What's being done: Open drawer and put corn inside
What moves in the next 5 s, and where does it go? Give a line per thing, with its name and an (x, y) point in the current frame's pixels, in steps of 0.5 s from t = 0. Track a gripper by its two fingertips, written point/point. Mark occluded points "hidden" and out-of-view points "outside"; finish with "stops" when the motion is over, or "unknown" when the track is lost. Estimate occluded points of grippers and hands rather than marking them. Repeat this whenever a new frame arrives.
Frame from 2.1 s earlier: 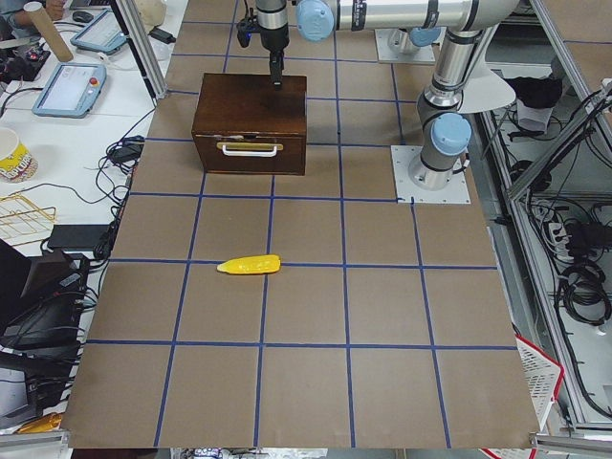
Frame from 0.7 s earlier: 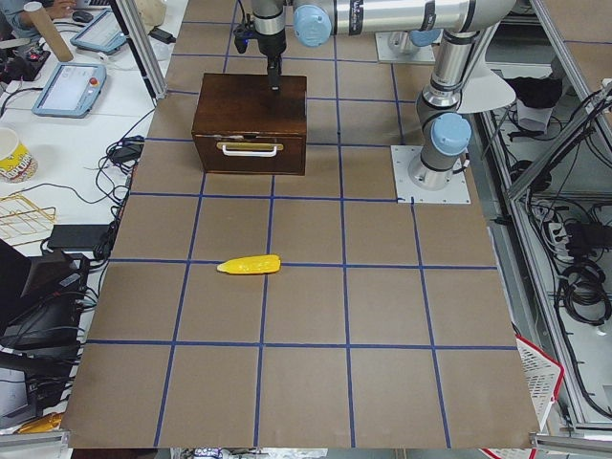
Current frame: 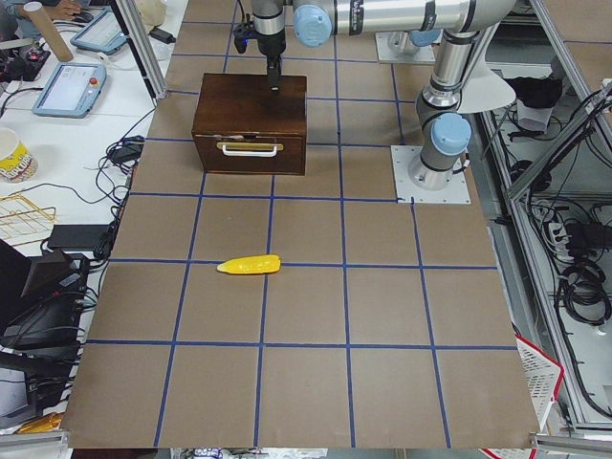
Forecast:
robot's left gripper: (277, 95)/(278, 76) (276, 95)/(277, 76) (276, 97)/(277, 77) (275, 96)/(276, 76) (274, 100)/(274, 80) (271, 118)/(270, 96) (265, 147)/(267, 121) (256, 176)/(261, 148) (247, 186)/(251, 157) (246, 176)/(248, 149) (247, 175)/(248, 147)

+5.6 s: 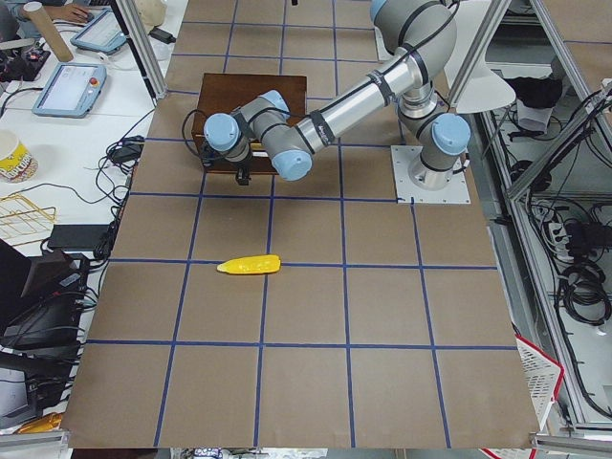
robot's left gripper: (248, 178)/(249, 151) (248, 177)/(249, 150) (250, 179)/(250, 152) (251, 181)/(251, 155) (250, 184)/(251, 158) (250, 189)/(251, 162) (247, 190)/(248, 163) (246, 190)/(247, 164) (245, 191)/(246, 164) (245, 194)/(247, 167) (247, 202)/(248, 175)

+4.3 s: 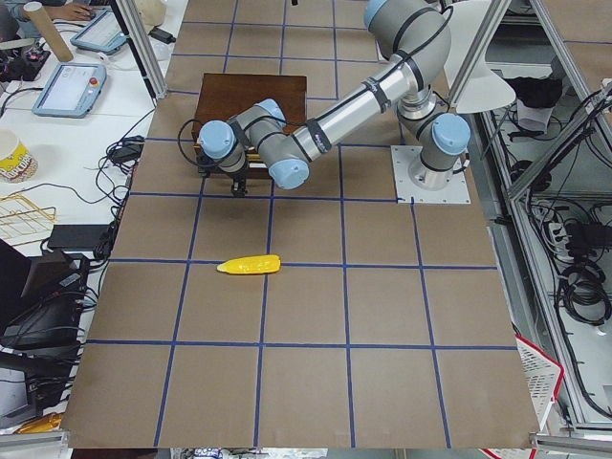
wooden drawer with white handle: (250, 147) (249, 153) (249, 156) (249, 159) (249, 163) (249, 167) stops
robot's left gripper: (245, 191)/(247, 165) (247, 200)/(248, 173) (245, 203)/(246, 176) (244, 207)/(246, 180) (240, 209)/(244, 182) (243, 217)/(246, 190) (242, 220)/(246, 192) (240, 219)/(244, 191) (249, 241)/(250, 212) (253, 256)/(253, 228) (255, 264)/(255, 237)

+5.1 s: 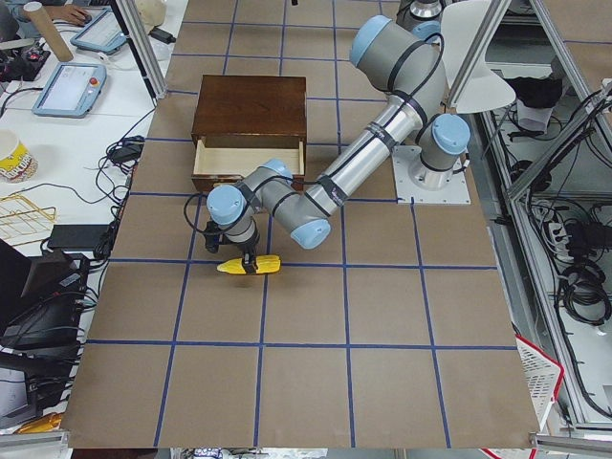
yellow corn cob: (251, 265) (251, 265) (251, 265) (248, 264) (240, 240) (229, 203) (228, 184) (232, 172) (236, 160) stops
robot's left gripper: (255, 267)/(255, 239) (256, 274)/(256, 247) (257, 277)/(257, 251) (256, 272)/(256, 259) (244, 261)/(245, 249) (234, 215)/(235, 206) (234, 174)/(235, 166) (239, 163)/(240, 155) (244, 164)/(244, 156) (248, 166)/(248, 158) (247, 168)/(247, 160)

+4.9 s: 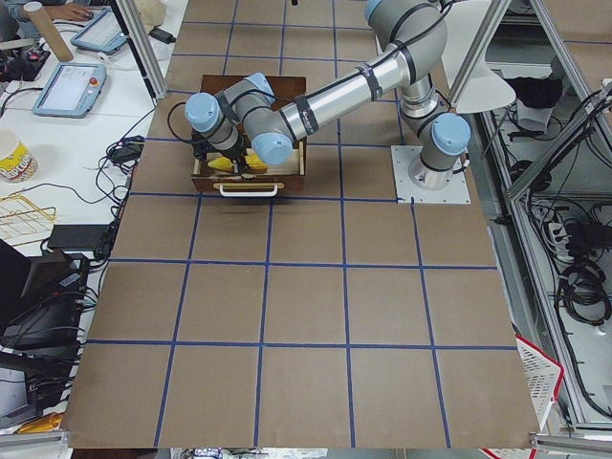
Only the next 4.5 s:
robot's left gripper: (247, 167)/(247, 159) (246, 168)/(246, 155) (245, 171)/(244, 145) (244, 165)/(244, 139) (242, 150)/(244, 126) (245, 109)/(248, 88) (257, 90)/(260, 70) (273, 90)/(276, 70) (287, 89)/(289, 70) (290, 90)/(292, 70)

